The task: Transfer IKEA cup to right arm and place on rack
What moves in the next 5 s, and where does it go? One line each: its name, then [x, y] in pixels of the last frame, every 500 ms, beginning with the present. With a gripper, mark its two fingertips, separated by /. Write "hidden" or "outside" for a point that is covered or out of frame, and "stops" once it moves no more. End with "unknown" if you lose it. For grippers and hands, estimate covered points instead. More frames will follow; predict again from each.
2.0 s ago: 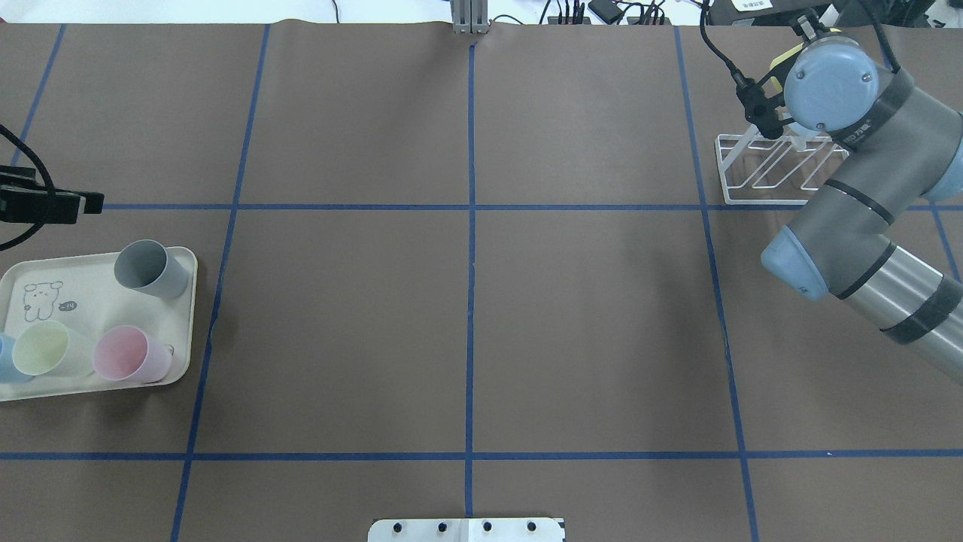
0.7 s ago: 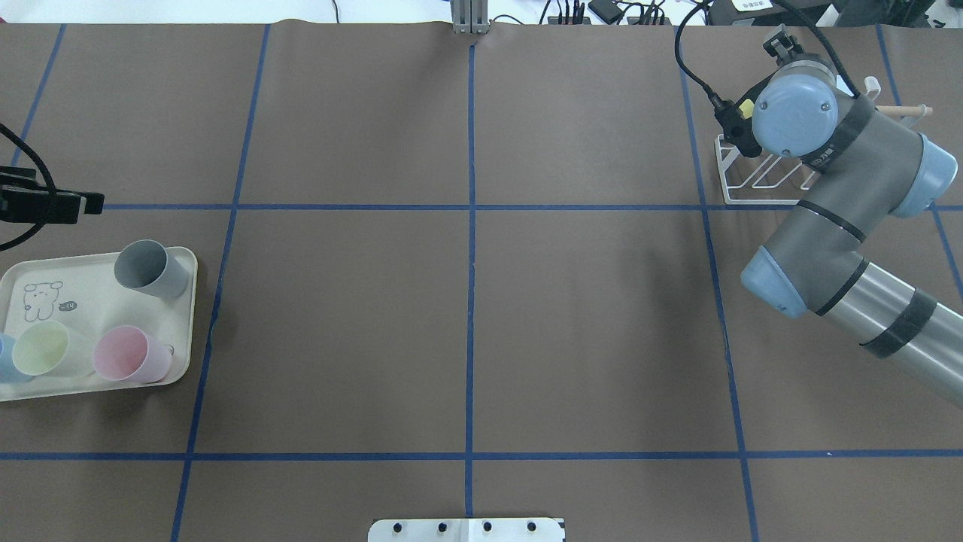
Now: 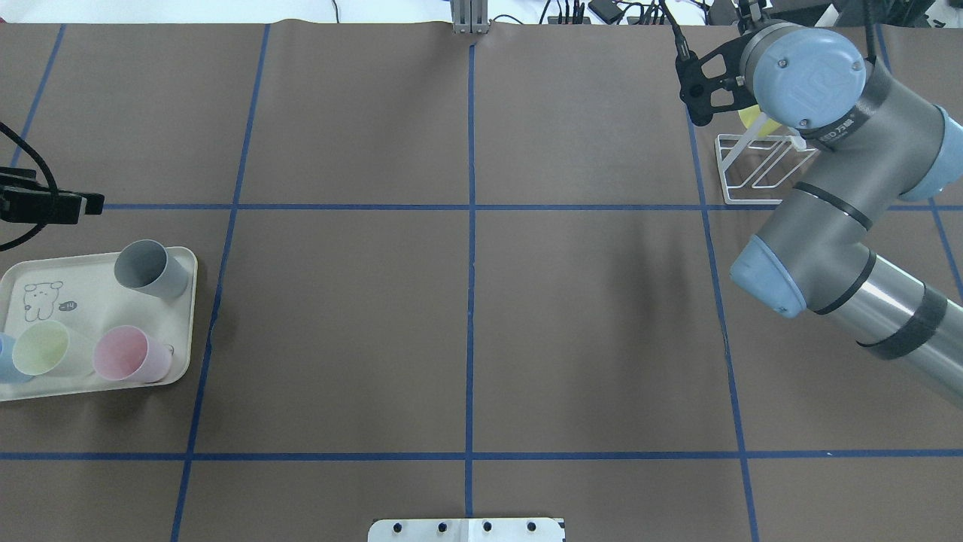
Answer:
grey cup: [150, 269] [150, 269] [150, 269] [150, 269] [150, 269] [150, 269] [150, 269] [154, 270] [158, 270] [159, 263] [163, 247]
robot's left gripper: [36, 181]/[99, 204] [20, 196]/[81, 219] [21, 220]/[76, 241] [50, 225]/[103, 241] [81, 232]/[131, 247] [92, 242]/[141, 258] [103, 248]/[138, 259] [123, 258]/[137, 263] [131, 262]/[135, 263] [135, 251]/[136, 252] [142, 232]/[143, 232]
robot's right gripper: [736, 83]/[728, 17] [626, 142]/[655, 74] [519, 197]/[566, 139] [481, 227]/[529, 170] [446, 256]/[491, 196] [420, 284]/[463, 223] [420, 287]/[463, 226] [420, 285]/[463, 225] [421, 285]/[464, 224] [423, 285]/[465, 225] [413, 292]/[451, 233]

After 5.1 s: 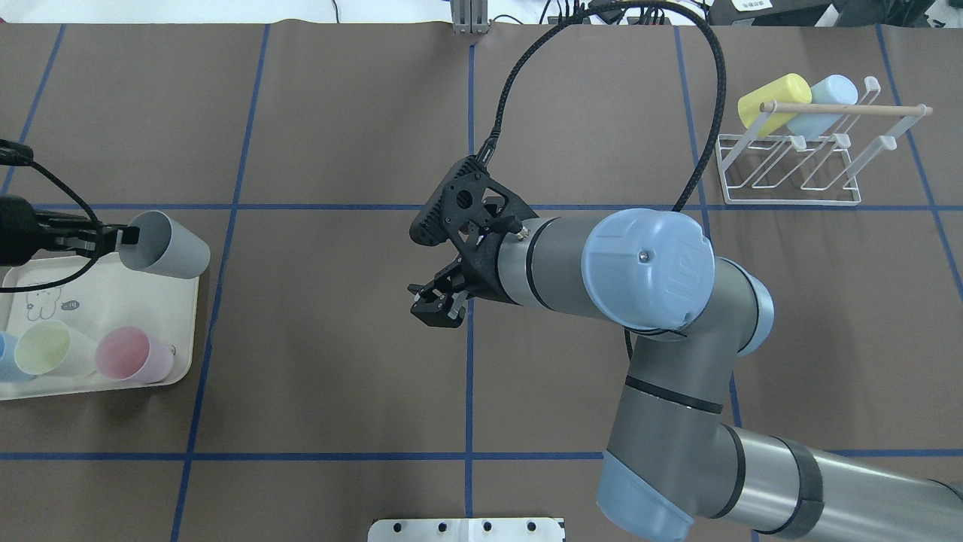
grey cup: [164, 245] [263, 222] [347, 243] [380, 255] [386, 263] [386, 268] [387, 273] [390, 273] [437, 236] [503, 178] [611, 116]
robot's left gripper: [149, 229]/[150, 230] [233, 214]/[234, 214] [322, 240]/[323, 240] [349, 250]/[350, 250] [354, 258]/[355, 258] [355, 263]/[356, 263] [353, 264]/[355, 264] [319, 259]/[356, 255] [225, 234]/[268, 235] [95, 220]/[141, 234] outside/[29, 231]
robot's right gripper: [411, 294]/[447, 235] [402, 310]/[432, 252] [392, 321]/[420, 259] [386, 322]/[414, 259] [386, 322]/[414, 259] [385, 319]/[410, 260] [387, 312]/[407, 267] [394, 312]/[413, 267] [441, 272]/[461, 232] [504, 214]/[525, 176] [637, 135]/[651, 88]

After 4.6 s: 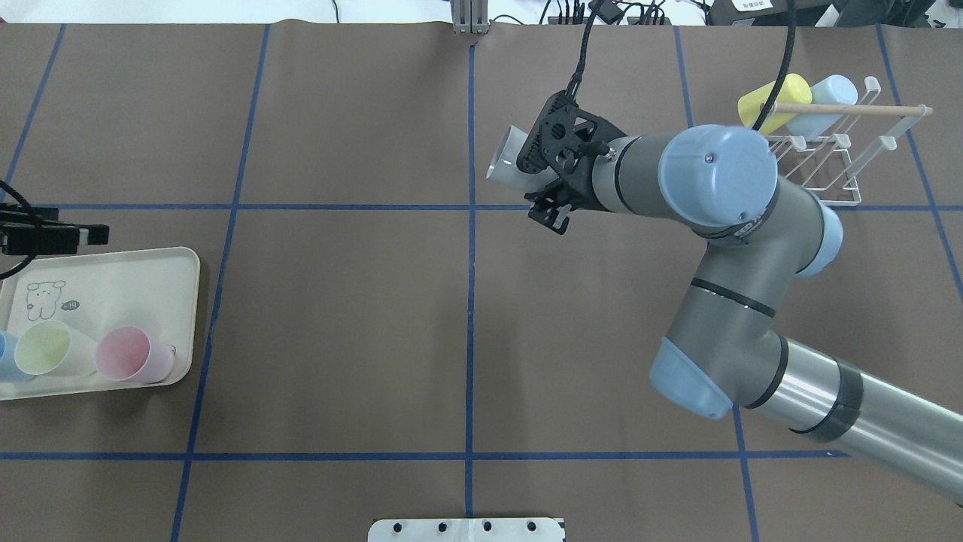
grey cup: [522, 161] [648, 98] [770, 43] [865, 12] hidden hidden hidden hidden hidden hidden hidden
robot's left gripper: [60, 217]/[107, 234] outside/[9, 231] outside stops
robot's right gripper: [534, 196]/[554, 156] [688, 108]/[698, 59] [876, 40]/outside [935, 20]/outside [948, 17]/outside [957, 26]/outside [949, 39]/[919, 8] [942, 50]/[912, 21] [942, 57]/[911, 28] [933, 60]/[902, 32] [930, 64]/[899, 36]

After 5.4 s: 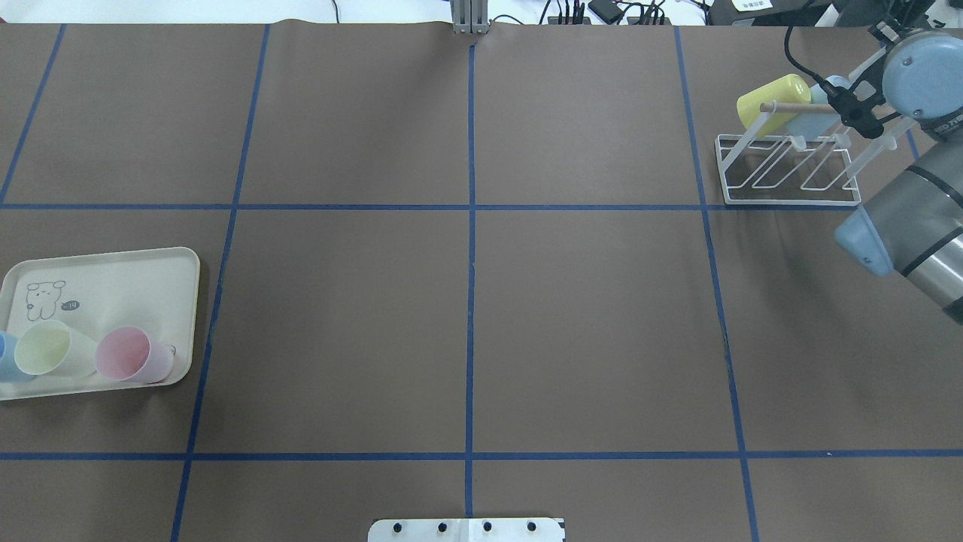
grey cup: hidden hidden hidden hidden hidden hidden [915, 50] [912, 55] [906, 61] [895, 71] [883, 80]

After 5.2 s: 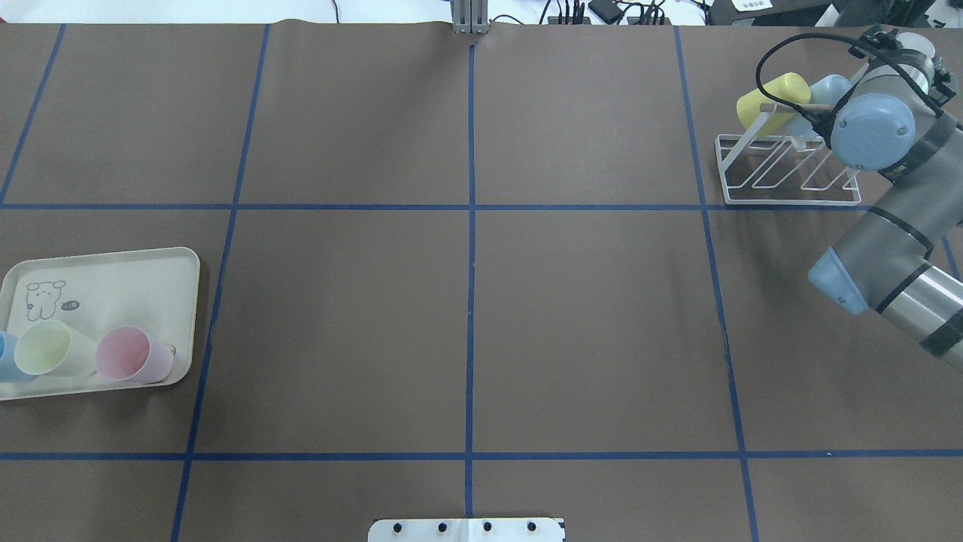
grey cup: [879, 84] [864, 98] hidden hidden hidden [862, 99] stops
robot's right gripper: [928, 61]/[891, 37] [933, 67]/[881, 34] [923, 55]/[871, 20] [874, 63]/[838, 14] [810, 121]/[810, 56] [715, 180]/[743, 118] [603, 235]/[635, 177] [549, 283]/[573, 221] [541, 296]/[563, 233] [538, 302]/[559, 239] [539, 304]/[559, 240]

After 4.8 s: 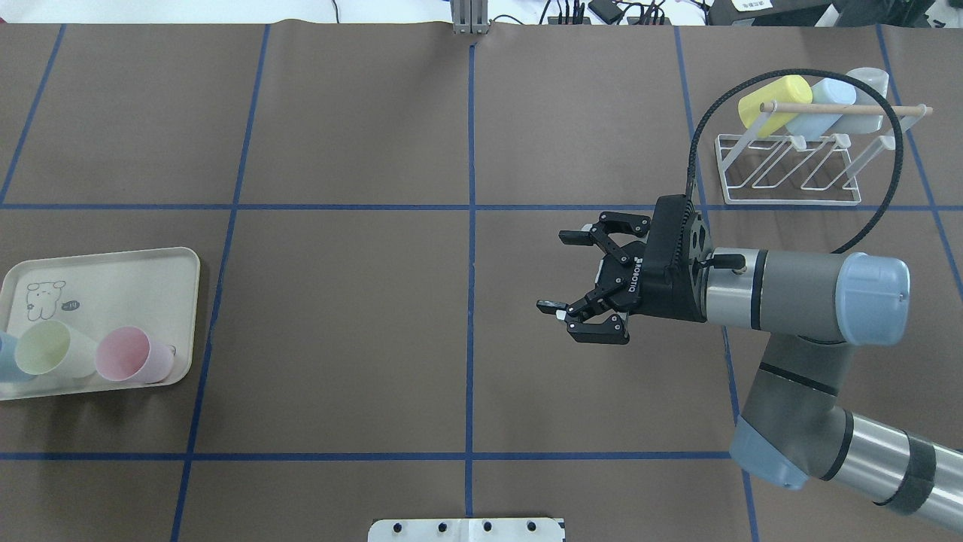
blue cup: [5, 358] [15, 359] [26, 360] [27, 360] [28, 361] [29, 361] [29, 361] [29, 361] [22, 348] [3, 308] [16, 279]
pale green cup: [53, 349] [67, 347] [81, 345] stops
robot's left gripper: outside outside outside outside outside outside/[3, 344] outside/[6, 345] [1, 343]/[7, 346] outside outside outside
robot's right gripper: [539, 303]/[559, 240] [539, 304]/[559, 240] [540, 304]/[560, 240] [540, 304]/[560, 241] [541, 305]/[561, 242] [543, 307]/[563, 244] [544, 307]/[564, 245] [543, 308]/[563, 246] [534, 311]/[553, 250] [504, 329]/[522, 265] [490, 348]/[506, 283]

